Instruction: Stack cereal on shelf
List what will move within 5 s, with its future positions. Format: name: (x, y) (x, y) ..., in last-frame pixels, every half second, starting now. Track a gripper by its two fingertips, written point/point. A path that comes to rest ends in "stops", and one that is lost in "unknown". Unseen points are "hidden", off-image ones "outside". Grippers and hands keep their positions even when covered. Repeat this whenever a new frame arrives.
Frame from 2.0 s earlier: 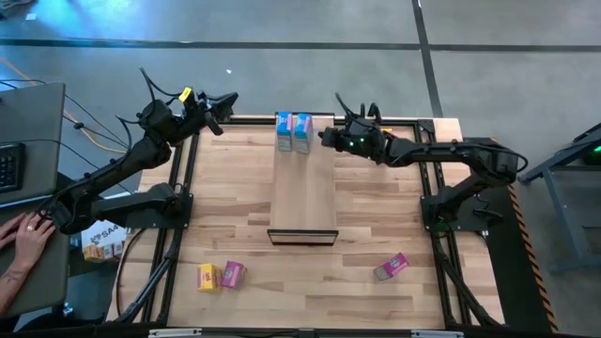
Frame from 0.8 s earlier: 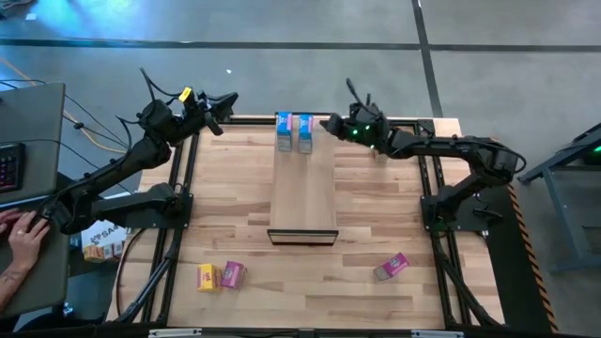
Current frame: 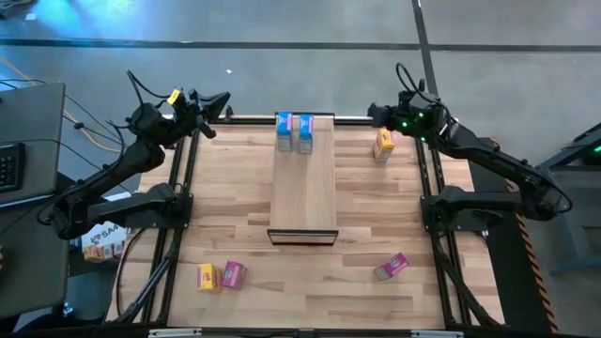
yellow cereal box: (384, 146) (384, 146) (384, 146) (384, 146) (384, 146) (384, 146) (369, 142) (353, 143) (332, 161) (323, 163) (320, 164)
robot's right gripper: (368, 109)/(368, 109) (370, 106)/(372, 107) (371, 111)/(390, 104) (372, 133)/(392, 131) (377, 137)/(396, 138) (377, 144)/(390, 145) (384, 130)/(390, 129) (357, 145)/(360, 141) (336, 157)/(342, 155) (324, 161)/(331, 159) (325, 160)/(333, 159)

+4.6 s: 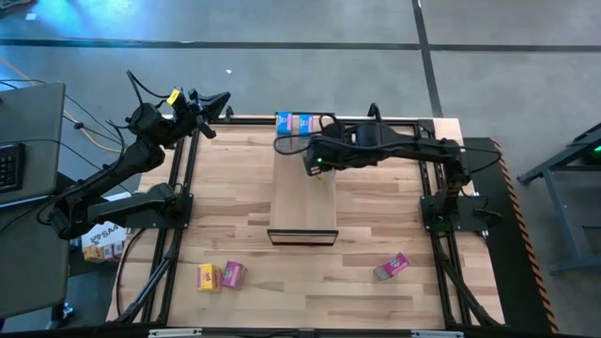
robot's left gripper: (230, 94)/(230, 94) (230, 94)/(230, 94) (230, 94)/(230, 94) (230, 94)/(230, 94) (230, 94)/(230, 94) (231, 96)/(231, 96) (231, 96)/(231, 96) (231, 96)/(231, 96) (231, 96)/(231, 96) (234, 101)/(234, 101) (237, 116)/(237, 116)
robot's right gripper: (324, 159)/(332, 157) (325, 161)/(332, 160) (318, 163)/(325, 162) (316, 159)/(327, 158) (310, 158)/(326, 155) (310, 149)/(324, 143) (353, 161)/(354, 160) (330, 167)/(330, 167) (323, 173)/(323, 173) (323, 169)/(323, 169) (322, 163)/(322, 163)

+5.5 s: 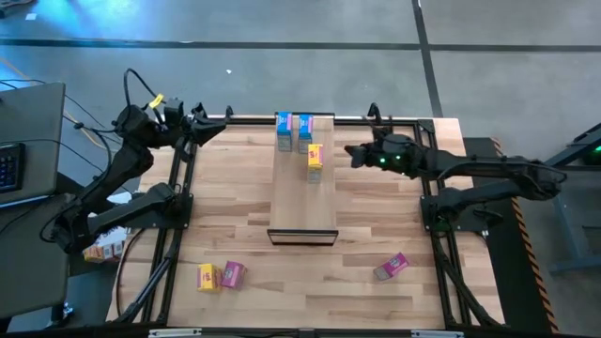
robot's left gripper: (226, 126)/(226, 126) (232, 120)/(232, 120) (254, 147)/(254, 147) (246, 192)/(246, 192) (222, 257)/(227, 261) (183, 282)/(200, 286) (193, 279)/(211, 281) (192, 275)/(210, 277) (195, 278)/(213, 280) stops
robot's right gripper: (344, 148)/(344, 148) (352, 147)/(352, 147) (357, 153)/(357, 153) (362, 154)/(362, 154) (363, 152)/(363, 152) (365, 150)/(365, 150) stops

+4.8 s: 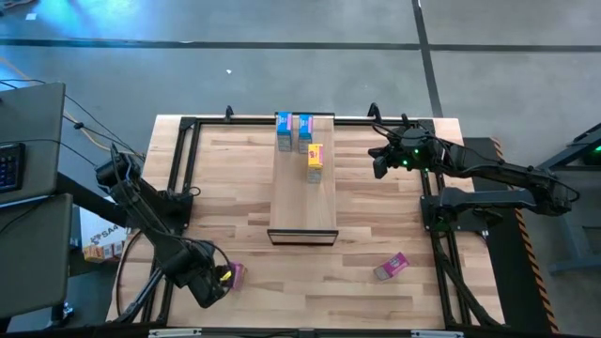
yellow cereal box: hidden hidden (214, 219) (228, 209) (250, 194) (273, 179) (278, 171) (277, 171) (278, 173) (280, 174) (282, 175)
robot's left gripper: (199, 279)/(217, 280) (200, 278)/(211, 279) (190, 240)/(200, 240) (213, 189)/(219, 188) (259, 174)/(265, 175) (262, 172)/(269, 174) (265, 168)/(272, 170) (264, 166)/(271, 169) (265, 169)/(274, 173) (269, 170)/(279, 174) (273, 168)/(283, 172)

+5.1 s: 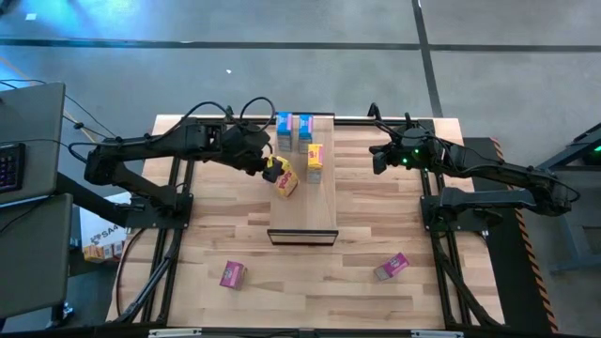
yellow cereal box: (283, 176) (283, 170) (283, 167) (284, 169) (284, 171) (284, 172) (284, 172) (284, 172) (285, 170) (288, 165) (289, 162)
robot's left gripper: (273, 168)/(283, 172) (272, 162)/(282, 166) (271, 158)/(281, 161) (274, 158)/(284, 162) (271, 152)/(282, 156) (268, 144)/(271, 149) (275, 200)/(275, 200) (281, 193)/(281, 193) (282, 186)/(282, 186) (287, 180)/(287, 180) (291, 181)/(291, 181)

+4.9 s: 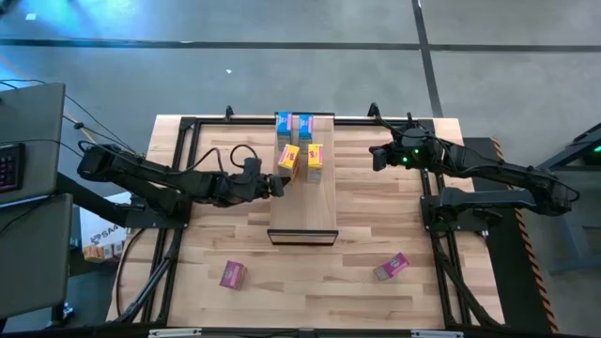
robot's left gripper: (290, 179)/(290, 179) (267, 178)/(267, 178) (249, 165)/(249, 165) (250, 166)/(250, 166) (252, 177)/(252, 177) (252, 177)/(252, 177) (252, 175)/(252, 175) (252, 175)/(252, 175) (252, 170)/(252, 170) (251, 165)/(251, 165) (252, 163)/(252, 163)
robot's right gripper: (369, 149)/(369, 149) (363, 148)/(363, 148) (366, 166)/(362, 163) (403, 228)/(418, 228) (394, 269)/(413, 272) (384, 265)/(402, 269) (396, 270)/(416, 273) (392, 253)/(412, 257) (402, 276)/(412, 261) (405, 275)/(400, 255) (401, 274)/(393, 255)

